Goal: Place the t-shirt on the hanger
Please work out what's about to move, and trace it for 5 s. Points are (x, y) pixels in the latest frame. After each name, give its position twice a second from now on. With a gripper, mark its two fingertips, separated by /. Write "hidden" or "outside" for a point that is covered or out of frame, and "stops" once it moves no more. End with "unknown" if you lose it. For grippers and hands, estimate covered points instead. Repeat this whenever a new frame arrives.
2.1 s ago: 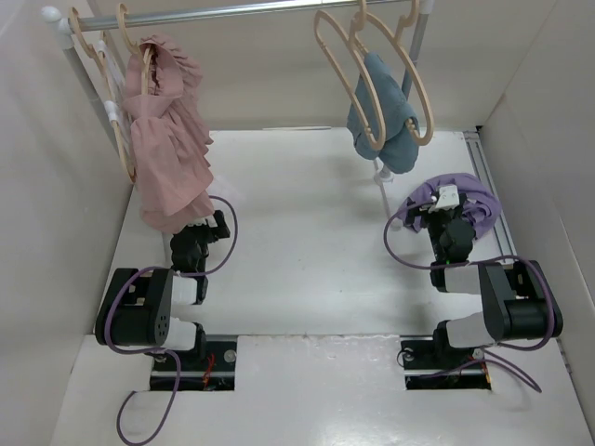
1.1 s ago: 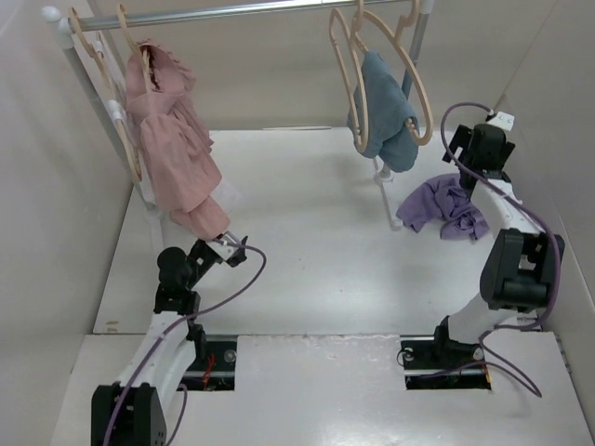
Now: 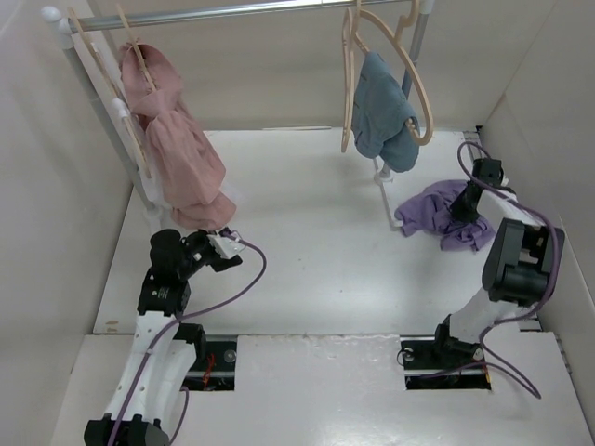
purple t-shirt: (446, 214) (396, 242) (346, 265) (334, 255) (340, 255) (340, 255) (340, 255) (346, 250) (355, 246) (364, 249) (364, 249)
beige hanger: (350, 74) (349, 73) (349, 72) (357, 75) (369, 81) (353, 70) (373, 81) (358, 74) stops
robot's left gripper: (212, 213)/(233, 242) (218, 213)/(239, 244) (219, 210)/(242, 240) (221, 215)/(242, 245) (238, 219)/(253, 250) (258, 211)/(274, 239) (266, 199)/(278, 227) (256, 182)/(273, 208) (260, 170)/(278, 196) (278, 196)/(286, 229) (332, 236)/(330, 272)
robot's right gripper: (456, 218)/(456, 218) (414, 213)/(414, 213) (317, 216)/(317, 216) (283, 193)/(314, 182) (298, 236)/(322, 221) (302, 249)/(321, 236) (317, 246)/(319, 245) (353, 235)/(353, 235) (408, 233)/(424, 235) (384, 234)/(413, 235) (367, 240)/(395, 239)

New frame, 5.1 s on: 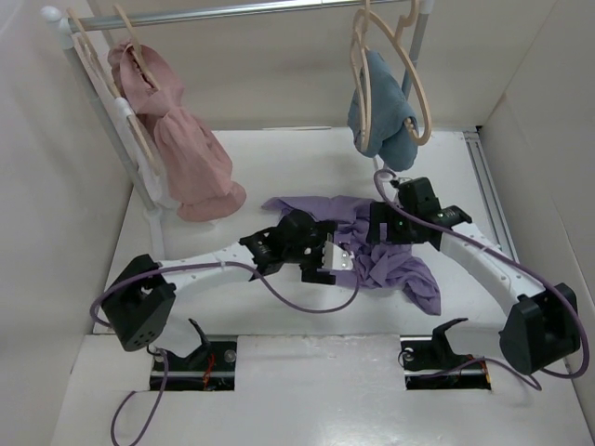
purple t-shirt: (364, 249) (364, 249) (361, 248) (355, 247) (331, 252) (312, 259) (311, 257) (308, 254) (303, 259) stops
robot's left gripper: (332, 235)/(330, 271) (343, 245)/(346, 280) (351, 266)/(352, 283) (319, 260)/(319, 261) (241, 250)/(241, 252) (282, 226)/(278, 263) (309, 293)/(299, 323) (255, 274)/(255, 275) (236, 276)/(220, 307) (266, 231)/(272, 269) (294, 226)/(311, 258)
robot's right gripper: (367, 240)/(396, 239) (368, 242)/(398, 242) (370, 255)/(398, 257) (380, 258)/(380, 258) (383, 265)/(383, 265) (379, 264)/(406, 269) (367, 255)/(393, 257) (384, 260)/(384, 260) (378, 271)/(405, 278) (376, 250)/(407, 248) (383, 200)/(409, 188)

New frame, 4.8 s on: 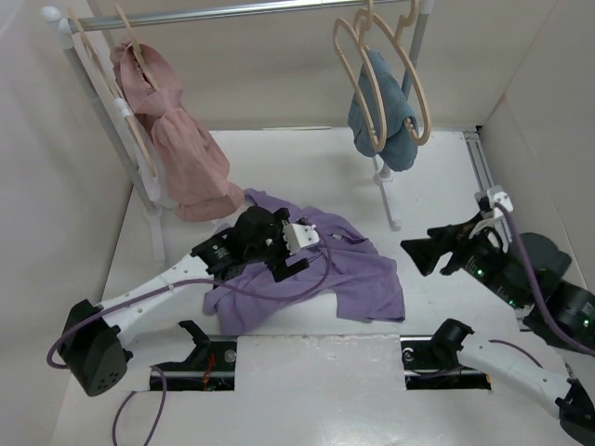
beige hanger: (363, 77) (360, 74) (361, 75) (360, 73) (354, 70) (354, 81) (343, 169) (374, 198) (387, 223) (374, 251) (365, 255)
robot's left gripper: (286, 231)/(299, 265) (292, 225)/(314, 252) (288, 229)/(310, 257) (287, 231)/(309, 258) (286, 230)/(308, 257) (285, 230)/(306, 253) (290, 235)/(307, 252) (298, 221)/(312, 238) (301, 230)/(302, 231) (298, 203)/(299, 204) (300, 203)/(301, 204)
robot's right gripper: (400, 239)/(424, 228) (348, 125)/(381, 115) (355, 70)/(388, 65) (348, 69)/(368, 66) (356, 66)/(357, 65) (357, 75)/(358, 74) (350, 169)/(351, 168) (391, 206)/(393, 205) (391, 220)/(392, 219) (380, 251)/(381, 251) (371, 253)/(372, 252)

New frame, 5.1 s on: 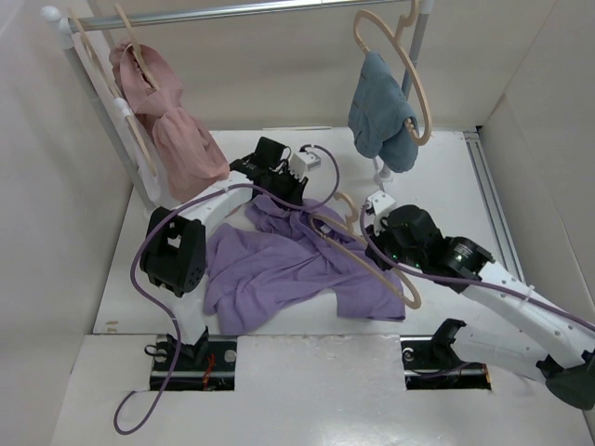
beige hanger: (363, 255) (356, 253) (353, 255) (350, 256) (350, 257) (349, 257) (340, 248) (310, 228) (307, 239) (321, 264) (322, 265)
robot's left gripper: (301, 207)/(302, 208) (310, 206)/(310, 207) (318, 218)/(318, 219) (299, 199)/(306, 226) (303, 189)/(304, 224) (314, 205)/(311, 225) (310, 225)/(307, 233) (307, 230)/(307, 232) (293, 237)/(292, 240) (288, 246)/(287, 248) (288, 245)/(287, 247)
robot's right gripper: (366, 251)/(367, 250) (356, 251)/(357, 250) (350, 251)/(351, 250) (349, 253)/(350, 252) (346, 254)/(347, 254) (347, 256)/(348, 255) (346, 254)/(347, 253) (342, 251)/(356, 236) (339, 215)/(366, 191) (334, 240)/(354, 231) (343, 252)/(357, 247)

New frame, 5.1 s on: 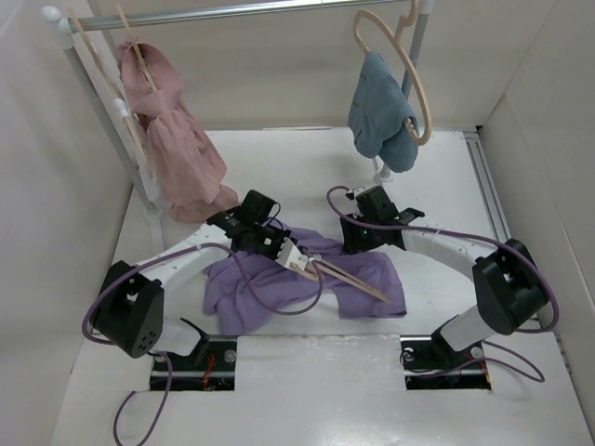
beige hanger: (322, 266) (322, 265) (320, 244) (324, 225) (321, 211) (319, 209) (322, 218) (328, 234) (329, 240) (330, 239) (337, 239)
robot's left gripper: (288, 245)/(287, 247) (288, 245)/(287, 247) (285, 230)/(285, 232) (293, 216)/(293, 218) (285, 211)/(286, 213) (282, 212)/(282, 215) (284, 217)/(284, 219) (295, 233)/(294, 235) (296, 232)/(296, 234) (297, 233)/(296, 235) (305, 224)/(304, 227)
robot's right gripper: (345, 250)/(359, 245) (343, 248)/(352, 246) (371, 246)/(371, 246) (394, 238)/(394, 238) (403, 235)/(403, 235) (408, 230)/(408, 230) (383, 228)/(383, 228) (352, 234)/(367, 219) (339, 247)/(350, 226) (330, 249)/(336, 236) (342, 241)/(342, 240)

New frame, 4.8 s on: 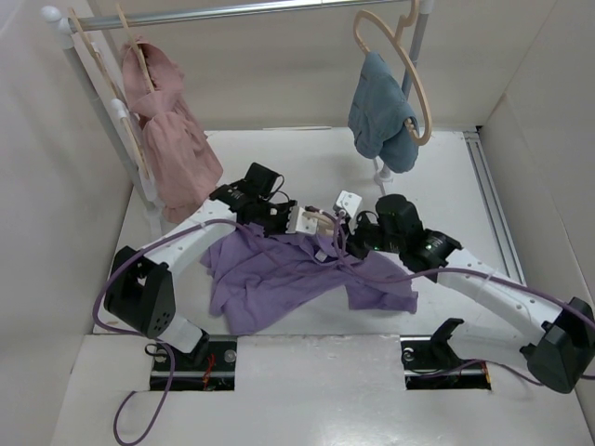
purple t-shirt: (302, 272) (305, 270) (321, 250) (342, 185) (340, 134) (329, 125) (328, 121) (337, 117) (346, 126) (348, 128) (353, 128)
beige hanger: (331, 239) (348, 240) (363, 195) (365, 96) (360, 46) (349, 39) (352, 37) (361, 39) (364, 50) (366, 58) (366, 58)
robot's left gripper: (297, 230)/(297, 232) (304, 209)/(304, 219) (286, 166)/(303, 198) (264, 137)/(295, 166) (268, 165)/(296, 193) (265, 171)/(293, 199) (265, 172)/(293, 200) (263, 174)/(292, 201) (266, 176)/(294, 204) (264, 203)/(291, 225) (254, 216)/(284, 229)
robot's right gripper: (332, 241)/(332, 240) (354, 242)/(355, 241) (364, 204)/(365, 203) (368, 110)/(369, 109) (363, 63)/(365, 63) (345, 53)/(347, 53) (348, 50)/(349, 50) (342, 58)/(361, 57) (336, 84)/(377, 76) (357, 176)/(393, 156) (373, 245)/(404, 246)

